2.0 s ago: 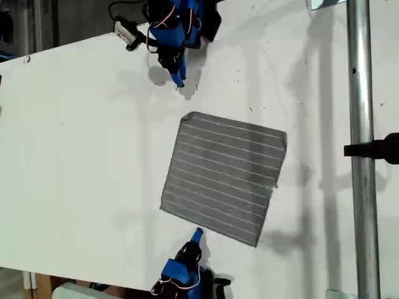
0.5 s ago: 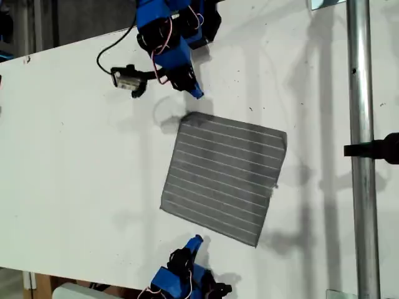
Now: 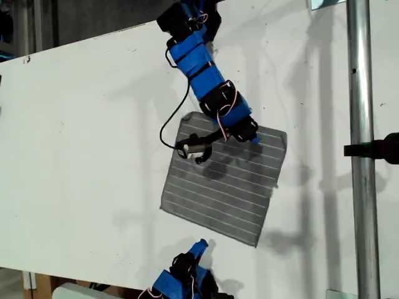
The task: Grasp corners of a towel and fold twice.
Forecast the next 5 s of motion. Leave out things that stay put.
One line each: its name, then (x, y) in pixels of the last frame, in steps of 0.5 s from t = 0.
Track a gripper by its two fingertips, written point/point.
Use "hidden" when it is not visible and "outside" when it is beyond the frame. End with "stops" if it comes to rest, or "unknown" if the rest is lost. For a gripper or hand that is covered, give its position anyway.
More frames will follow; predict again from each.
gray striped towel: (223, 176) (223, 176) (224, 175) (223, 166) (220, 160) stops
robot's left gripper: (205, 238)/(205, 239) (206, 239)/(206, 240) (207, 240)/(207, 240) (208, 239)/(208, 239) (208, 238)/(208, 238) (209, 238)/(209, 238) (206, 236)/(206, 236) (203, 236)/(203, 236) (209, 234)/(205, 244) (231, 232)/(222, 243) (234, 230)/(225, 242)
robot's right gripper: (255, 141)/(255, 141) (278, 145)/(278, 145) (279, 142)/(279, 142) (268, 114)/(268, 114) (244, 113)/(244, 113) (254, 108)/(254, 108) (206, 67)/(206, 67) (200, 65)/(200, 65) (218, 75)/(208, 65) (240, 86)/(221, 74) (242, 99)/(227, 88)

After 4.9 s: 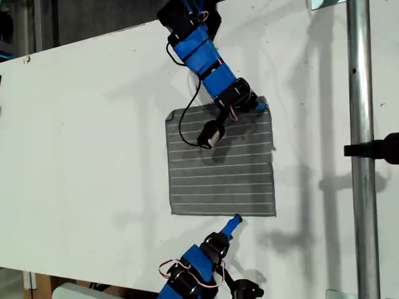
gray striped towel: (221, 159) (221, 159) (219, 159) (219, 159) (219, 159) (222, 160) (224, 161) (214, 161) (203, 161) (197, 161) (198, 158)
robot's left gripper: (233, 230)/(225, 242) (234, 230)/(226, 243) (235, 221)/(227, 234) (250, 210)/(239, 224) (259, 207)/(249, 222) (261, 205)/(261, 205) (260, 209)/(260, 209) (240, 213)/(240, 213) (191, 200)/(191, 200) (197, 204)/(197, 204) (200, 204)/(199, 206)
robot's right gripper: (241, 95)/(225, 84) (247, 105)/(237, 98) (246, 107)/(245, 107) (245, 108)/(245, 108) (244, 108)/(244, 107) (244, 107)/(244, 107) (255, 104)/(255, 104) (240, 110)/(239, 110) (186, 113)/(185, 113) (202, 114)/(201, 114) (203, 112)/(202, 111)

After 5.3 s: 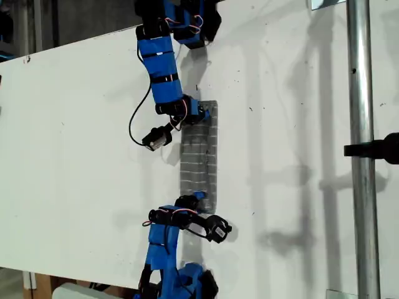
gray striped towel: (199, 157) (200, 154) (201, 151) (201, 151) (201, 151) (201, 151) (201, 153) (200, 153) (200, 152) (206, 138) (206, 163)
robot's left gripper: (200, 208)/(196, 219) (195, 231)/(190, 246) (200, 240)/(201, 246) (206, 235)/(206, 236) (210, 233)/(210, 234) stops
robot's right gripper: (203, 108)/(199, 104) (194, 88)/(184, 74) (187, 73)/(189, 60) (194, 71)/(197, 50) (192, 77)/(197, 60) (198, 82)/(199, 60) (201, 102)/(202, 82) (198, 118)/(199, 107) (195, 115)/(195, 114) (197, 114)/(197, 114) (196, 157)/(195, 153)

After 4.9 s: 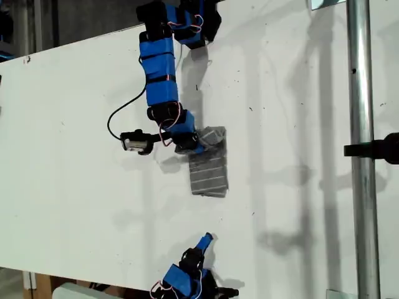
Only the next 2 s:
gray striped towel: (206, 160) (208, 171) stops
robot's right gripper: (198, 149)/(198, 148) (189, 179)/(188, 172) (187, 125)/(187, 125) (196, 81)/(196, 80) (191, 79)/(191, 78)

